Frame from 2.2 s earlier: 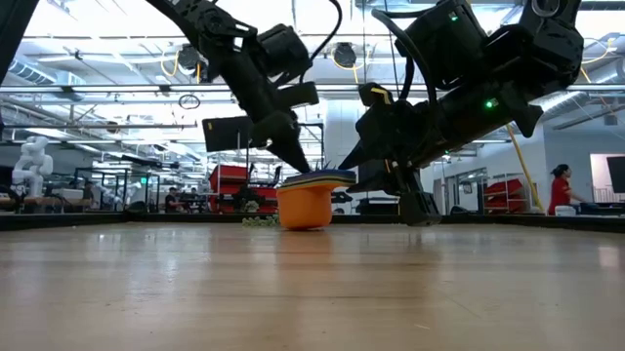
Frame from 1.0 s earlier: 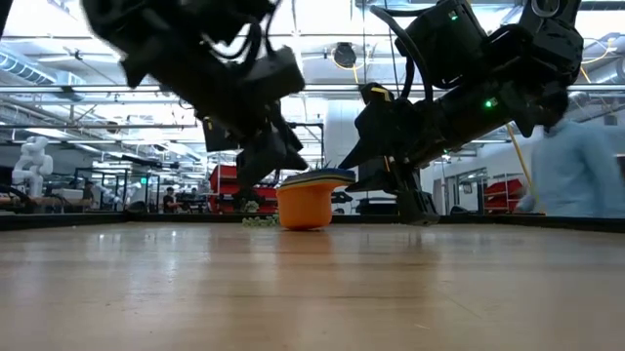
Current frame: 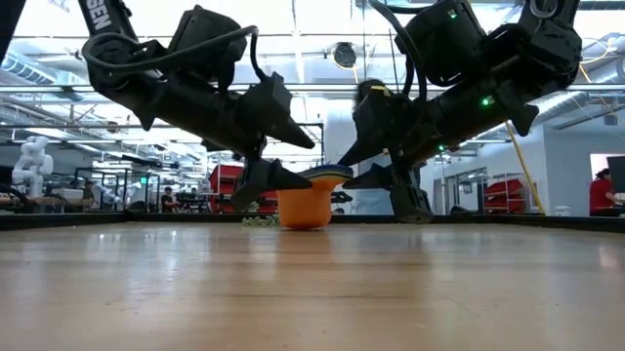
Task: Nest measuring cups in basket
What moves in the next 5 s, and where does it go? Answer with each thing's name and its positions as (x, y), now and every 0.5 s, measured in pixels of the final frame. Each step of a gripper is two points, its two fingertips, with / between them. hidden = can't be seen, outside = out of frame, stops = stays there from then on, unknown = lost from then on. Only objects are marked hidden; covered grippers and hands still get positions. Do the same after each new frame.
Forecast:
nested stack of colorful measuring cups: (309, 197) (308, 196) (307, 195) (304, 195) (303, 195) (298, 194) (298, 193) (298, 193) (294, 182) (303, 166) (283, 149)
robot's left gripper: (314, 146)/(311, 185) (317, 152)/(313, 187) (322, 159)/(318, 188) (323, 167)/(321, 181) (323, 170)/(321, 181) (324, 169)/(322, 178) (324, 170)/(322, 179) (323, 171)/(322, 180) (314, 134)/(316, 155) (280, 30)/(277, 7) (304, 34)/outside
robot's right gripper: (346, 186)/(343, 170) (344, 182)/(341, 166) (342, 181)/(341, 165) (338, 179)/(336, 163) (338, 179)/(336, 163) (339, 171)/(337, 153) (337, 173)/(336, 151) (335, 168)/(335, 157) (334, 159)/(334, 150) (345, 133)/(344, 123) (334, 105)/(331, 92)

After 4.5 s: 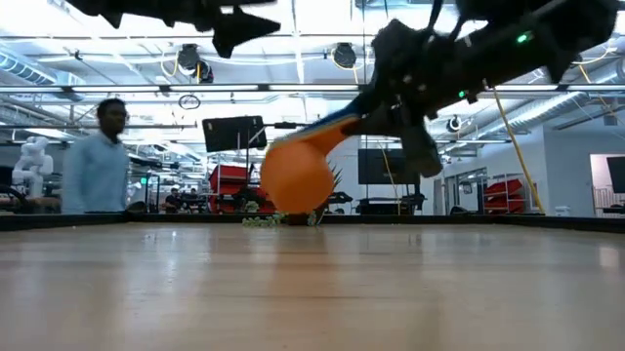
nested stack of colorful measuring cups: (303, 166) (283, 149) (274, 139) (274, 136) (274, 137) (274, 137) (272, 137) (269, 137) (266, 137) (263, 137) (260, 137)
robot's left gripper: (280, 30)/(277, 7) (304, 34)/outside (344, 94)/(350, 57) (333, 92)/(338, 52) (331, 118)/(335, 95) (333, 112)/(334, 96) (330, 106)/(329, 85) (328, 102)/(323, 80) (328, 102)/(324, 81) (329, 98)/(323, 76) (329, 97)/(322, 75)
robot's right gripper: (345, 133)/(344, 123) (334, 105)/(331, 92) (335, 96)/(331, 82) (335, 88)/(331, 74) (335, 95)/(332, 81) (335, 95)/(332, 81) (333, 90)/(330, 75) (330, 82)/(325, 59) (327, 77)/(323, 60) (325, 68)/(319, 42) (311, 71)/(305, 56)

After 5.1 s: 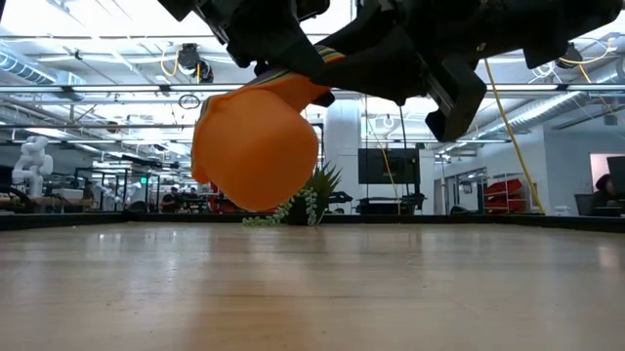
nested stack of colorful measuring cups: (260, 137) (267, 128) (355, 83) (481, 4) hidden hidden hidden hidden hidden hidden hidden
robot's left gripper: (328, 97)/(322, 76) (332, 101)/(325, 57) (319, 8)/outside outside outside outside outside outside outside outside outside
robot's right gripper: (311, 73)/(306, 62) (315, 69)/(311, 60) (390, 19)/(383, 11) outside outside outside outside stops

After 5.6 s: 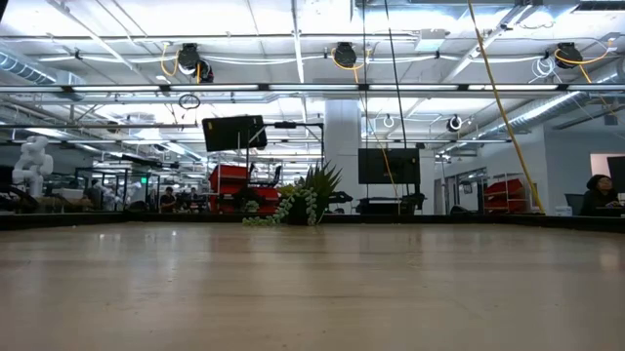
nested stack of colorful measuring cups: hidden hidden hidden (601, 161) (564, 119) (579, 134) (586, 146) (580, 162) (570, 166) (559, 171) (590, 178)
translucent gray plastic basket: hidden hidden hidden (582, 181) (549, 178) stops

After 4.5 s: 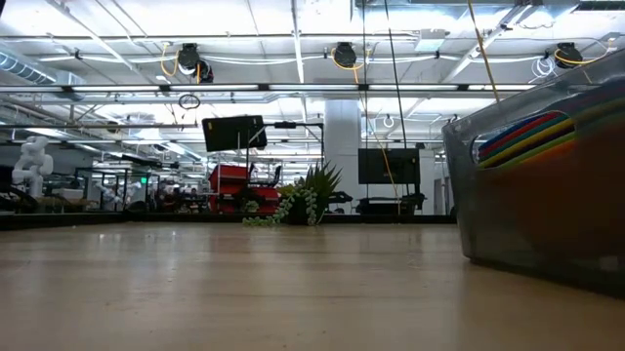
nested stack of colorful measuring cups: (559, 171) (590, 178) (594, 180) (598, 182) (603, 183) (612, 182) hidden hidden hidden hidden hidden
translucent gray plastic basket: (547, 177) (547, 177) (547, 177) (547, 177) (550, 177) (564, 177) (588, 181) (590, 181) (592, 181) (601, 182) (603, 182)
robot's left gripper: outside outside outside (372, 62)/(418, 46) (413, 168)/(438, 174) (457, 180)/(472, 185) (502, 148)/(523, 148) (486, 142)/(502, 135) (548, 117)/(572, 107) (554, 115)/(574, 107) (463, 57)/(472, 52)

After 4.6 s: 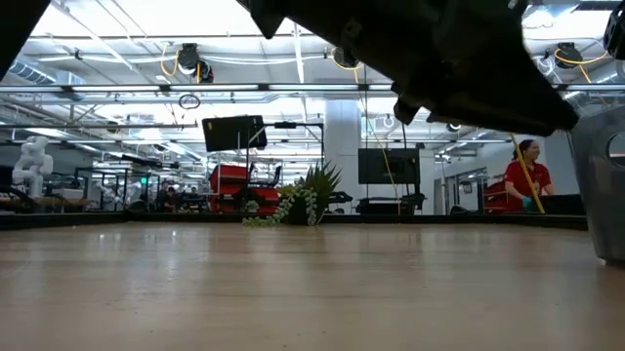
robot's left gripper: (549, 118)/(567, 111) (456, 40)/(465, 34) (385, 78)/(390, 76) (264, 47)/(266, 43) (225, 50)/(226, 46) (223, 54)/(223, 51) (215, 78)/(215, 75) (188, 86)/(187, 82) (182, 75)/(179, 70) (181, 74)/(177, 68) (174, 71)/(169, 66)
robot's right gripper: outside outside (506, 18)/(506, 18) (477, 19)/(477, 19) (474, 53)/(474, 53) (485, 65)/(485, 65) (497, 66)/(497, 66) (495, 73)/(495, 73) (503, 62)/(503, 62) (489, 93)/(489, 93) (493, 102)/(493, 102)

